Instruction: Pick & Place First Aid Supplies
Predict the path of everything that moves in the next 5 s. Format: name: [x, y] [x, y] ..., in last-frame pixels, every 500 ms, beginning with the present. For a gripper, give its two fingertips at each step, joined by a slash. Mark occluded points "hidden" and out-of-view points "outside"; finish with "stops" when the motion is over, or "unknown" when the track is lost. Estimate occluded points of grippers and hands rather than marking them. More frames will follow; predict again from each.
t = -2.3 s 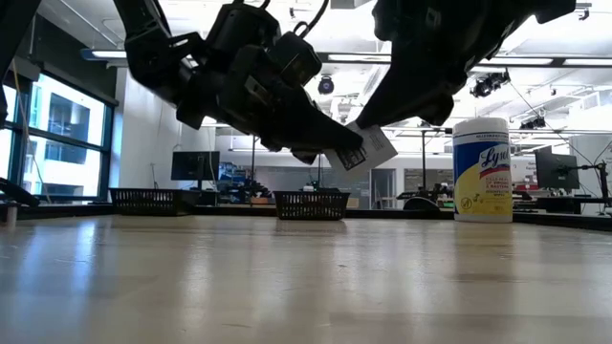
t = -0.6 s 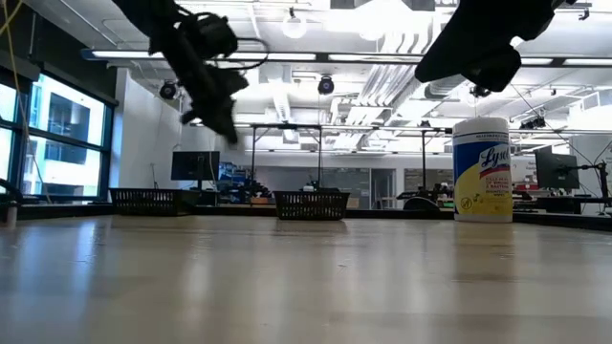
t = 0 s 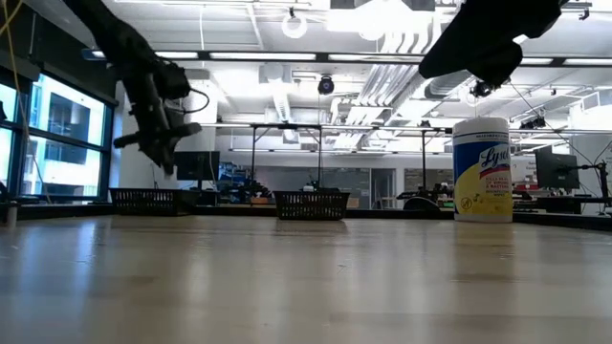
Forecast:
white packet with black print: [165, 175] [164, 191] hidden hidden hidden hidden hidden hidden hidden hidden hidden
robot's left gripper: [171, 172]/[171, 172] [170, 186]/[174, 185] [172, 150]/[181, 148] [104, 133]/[107, 127] [44, 174]/[26, 168] outside outside [16, 197]/outside [4, 197]/outside outside outside
robot's right gripper: [420, 75]/[420, 75] [429, 66]/[429, 67] [443, 58]/[443, 59] [437, 59]/[437, 59] [448, 52]/[448, 52] [436, 46]/[436, 47] [452, 46]/[452, 47] [547, 30]/[545, 33] [554, 28]/[553, 30] stops

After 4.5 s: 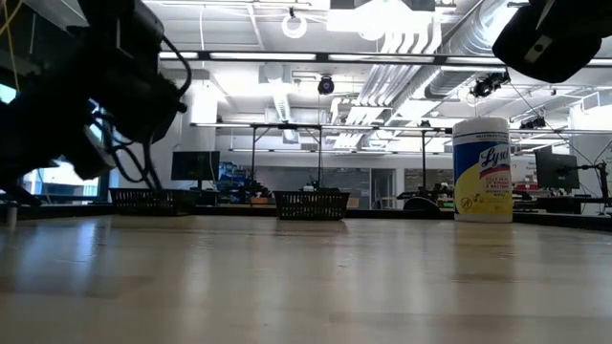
thin white first aid packet: hidden hidden [23, 236] [23, 236] [23, 236] [32, 235] [28, 234] [34, 230] [65, 214] [127, 184] [175, 164]
robot's left gripper: outside outside [70, 225]/[21, 230] [110, 213]/[47, 213] [87, 229]/[56, 229] [86, 230]/[74, 231] [86, 231]/[60, 231] [75, 243]/[60, 243] [90, 225]/[90, 225] [148, 181]/[148, 181] [165, 145]/[165, 145]

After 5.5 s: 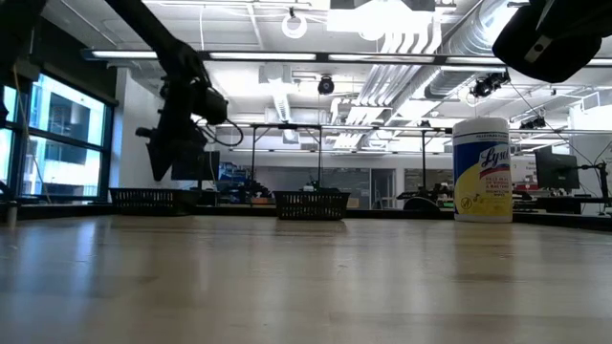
robot's left gripper: [156, 178]/[156, 178] [153, 194]/[155, 195] [153, 163]/[157, 166] [73, 142]/[62, 138] outside outside outside [34, 222]/outside outside outside outside
robot's right gripper: [555, 29]/[554, 30] [554, 29]/[554, 30] [540, 21]/[538, 23] [474, 14]/[473, 16] [425, 32]/[425, 34] [420, 33]/[420, 34] [407, 37]/[407, 38] [401, 27]/[401, 27] stops

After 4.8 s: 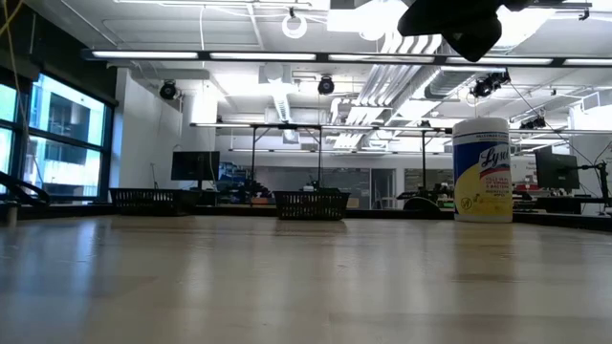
off-white square packet: hidden hidden hidden [111, 140] [145, 147] [163, 158] [162, 174] [158, 190] hidden hidden hidden
robot's left gripper: outside outside outside [55, 93]/[55, 93] [173, 125]/[173, 125] [180, 147]/[180, 147] [162, 174]/[162, 174] [157, 185]/[162, 187] [193, 163]/[201, 160] [229, 142]/[233, 135] [230, 87]/[224, 74]
robot's right gripper: [398, 29]/[398, 30] [399, 29]/[399, 30] [399, 29]/[399, 29] [399, 29]/[399, 30] [394, 45]/[394, 46] [395, 56]/[395, 56] [398, 61]/[398, 61] [399, 64]/[399, 68] [372, 14]/[372, 15] [376, 33]/[376, 34] [369, 30]/[369, 30]

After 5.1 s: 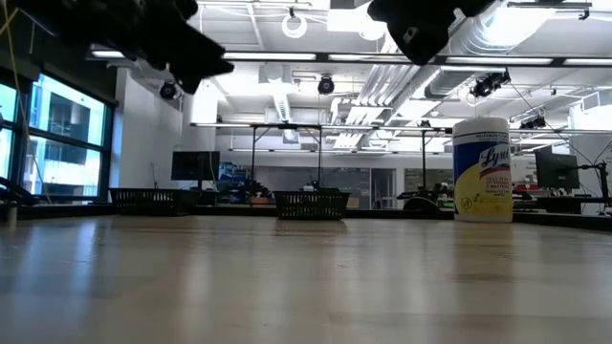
robot's left gripper: [233, 72]/[225, 57] [236, 57]/[228, 41] [235, 59]/[229, 45] [215, 61]/[208, 48] [190, 57]/[182, 44] [186, 62]/[177, 49] [181, 84]/[174, 73] [174, 93]/[168, 84] [169, 86]/[164, 79] [160, 70]/[149, 60] [158, 74]/[145, 63]
robot's right gripper: [369, 15]/[369, 16] outside outside outside [427, 7]/[427, 8] [479, 17]/[479, 18] [488, 57]/[488, 57] [493, 76]/[493, 76] stops

